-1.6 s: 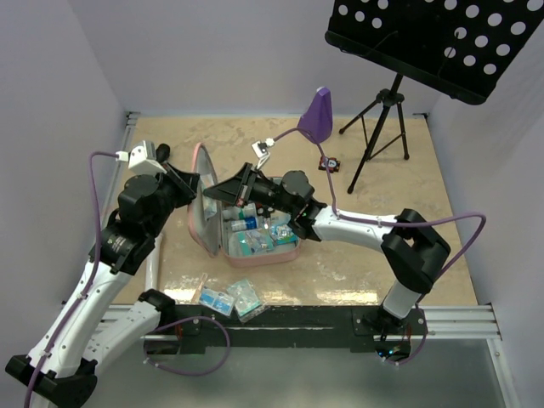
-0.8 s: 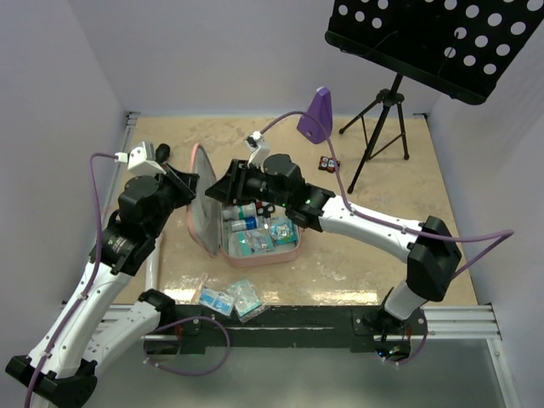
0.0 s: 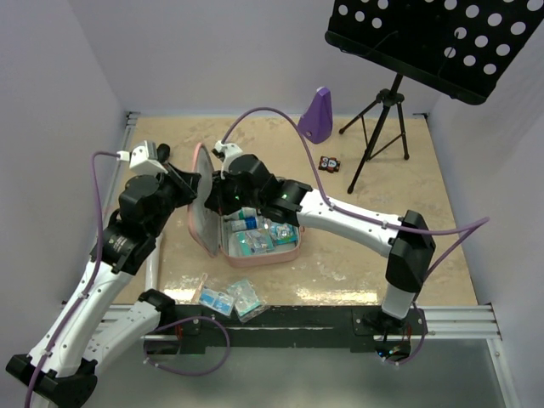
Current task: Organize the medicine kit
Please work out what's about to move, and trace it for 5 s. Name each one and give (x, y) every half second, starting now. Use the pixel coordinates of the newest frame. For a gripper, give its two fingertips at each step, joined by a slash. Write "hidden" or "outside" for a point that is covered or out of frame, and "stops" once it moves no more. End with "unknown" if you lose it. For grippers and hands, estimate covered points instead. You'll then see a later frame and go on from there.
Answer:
clear bag of green packets: (246, 300) (246, 300) (246, 300) (246, 300) (246, 301) (249, 301) (249, 302) (245, 299) (248, 289) (245, 256) (237, 225)
robot's right gripper: (207, 203)/(207, 203) (233, 193)/(245, 186) (248, 290)/(260, 277) (248, 291)/(261, 280) (253, 289)/(257, 285) (260, 289)/(260, 288) (251, 290)/(263, 279) (251, 309)/(264, 296) (261, 299)/(261, 299) (256, 272)/(256, 272) (257, 228)/(257, 228)

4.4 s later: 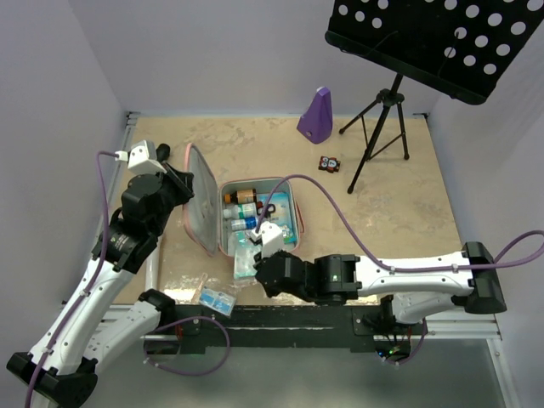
clear bag of green packets: (246, 260) (238, 230) (227, 191) (218, 179) (215, 179) (213, 180) (212, 182) (212, 186) hidden hidden hidden
robot's left gripper: (188, 175)/(191, 174) (189, 175)/(192, 174) (200, 174)/(202, 173) (201, 174)/(204, 173) (200, 173)/(202, 172) stops
robot's right gripper: (257, 275)/(257, 275) (257, 231)/(257, 231) (238, 201)/(238, 200) (221, 203)/(222, 202) (215, 204)/(215, 204) (210, 202)/(211, 201) (204, 201)/(218, 190) (232, 177)/(233, 177) (214, 184)/(214, 184) stops

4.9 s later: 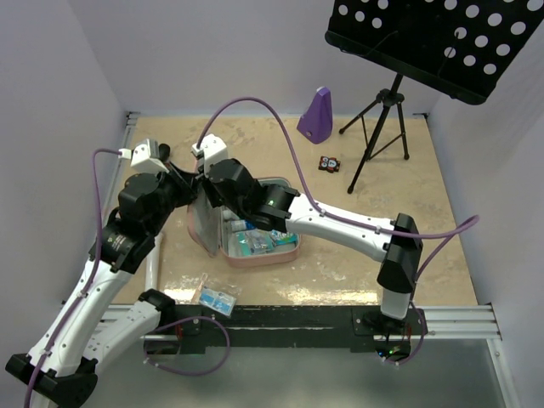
clear bag of blue wipes: (217, 298) (217, 298) (217, 298) (217, 298) (217, 298) (217, 298) (218, 297) (223, 276) (231, 240) (226, 207) (206, 185)
robot's left gripper: (198, 175)/(200, 174) (195, 175)/(198, 174) (194, 172)/(197, 171) (190, 174)/(193, 173) (188, 177)/(190, 176) (188, 177)/(190, 176) (187, 176)/(189, 175) (187, 175)/(189, 175) (190, 174)/(192, 173) stops
robot's right gripper: (207, 181)/(208, 181) (220, 176)/(236, 167) (239, 282)/(248, 267) (235, 301)/(245, 287) (235, 293)/(248, 281) (232, 300)/(244, 289) (229, 297)/(237, 289) (237, 288)/(238, 288) (236, 252)/(236, 252) (220, 201)/(220, 201) (201, 187)/(201, 187)

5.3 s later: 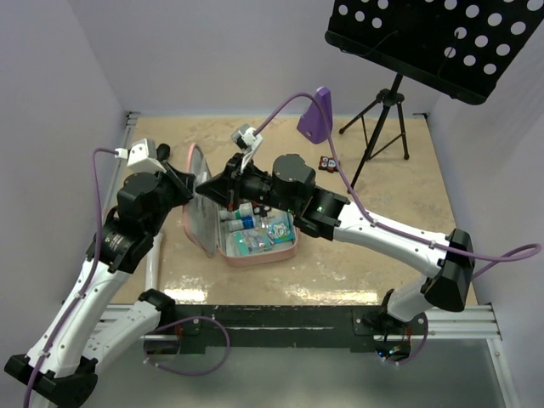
clear bag of blue wipes: (202, 185) (199, 193) (199, 206) (201, 208) (200, 209) (199, 209) hidden hidden hidden hidden hidden
robot's left gripper: (190, 176)/(193, 175) (185, 178)/(187, 177) (184, 179)/(187, 178) (184, 178)/(187, 178) (185, 179)/(188, 178) (185, 178)/(188, 178) (185, 179)/(187, 178) (184, 180)/(186, 179) (183, 180)/(186, 179) (190, 175)/(193, 174) (214, 169)/(226, 167)
robot's right gripper: (197, 187)/(197, 187) (193, 196)/(193, 196) (197, 210)/(199, 208) (208, 198)/(210, 195) (205, 208)/(205, 208) (202, 204)/(202, 204) (194, 198)/(194, 198) (201, 207)/(207, 201) (193, 194)/(197, 191) (207, 201)/(219, 191) (266, 179)/(285, 174)

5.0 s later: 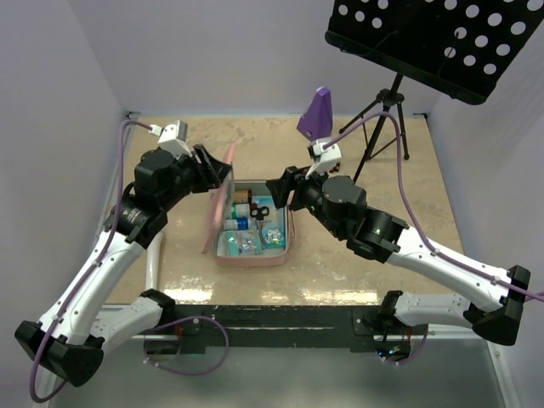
pink medicine case: (248, 217) (249, 219) (249, 222) (250, 221) (256, 214) (258, 210) (259, 208) (259, 207) stops
robot's left gripper: (216, 168)/(230, 166) (213, 169)/(238, 165) (196, 209)/(221, 202) (203, 221)/(225, 214) (215, 221)/(233, 215) (207, 218)/(227, 213) (212, 237)/(232, 233) (197, 204)/(220, 193) (203, 191)/(226, 183) (213, 192)/(226, 188) (208, 209)/(219, 206)
robot's right gripper: (267, 181)/(287, 176) (273, 194)/(293, 189) (276, 210)/(295, 208) (284, 212)/(293, 212) (287, 195)/(291, 196) (286, 184)/(292, 184) (288, 174)/(301, 176) (283, 186)/(298, 186) (295, 211)/(311, 211) (291, 219)/(306, 219) (290, 202)/(305, 202)

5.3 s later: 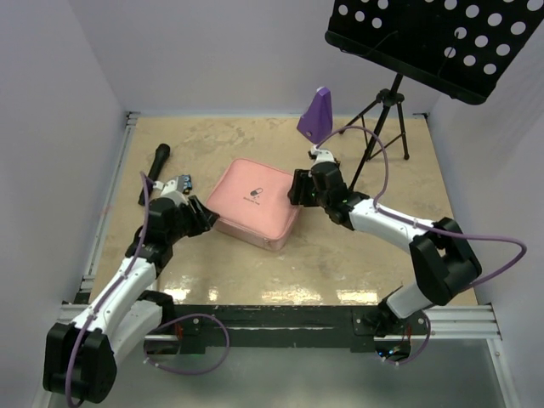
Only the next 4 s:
robot's left gripper: (208, 218)/(218, 215) (192, 204)/(211, 197) (203, 206)/(222, 197) (209, 205)/(227, 197) (197, 186)/(218, 178) (187, 189)/(209, 179) (181, 198)/(201, 187) (186, 210)/(204, 199) (177, 208)/(196, 196)
robot's right gripper: (288, 194)/(304, 193) (284, 195)/(301, 192) (267, 256)/(285, 250) (266, 253)/(282, 251) (275, 249)/(295, 249) (305, 203)/(305, 204) (301, 217)/(301, 217) (292, 213)/(293, 213) (290, 205)/(293, 205)

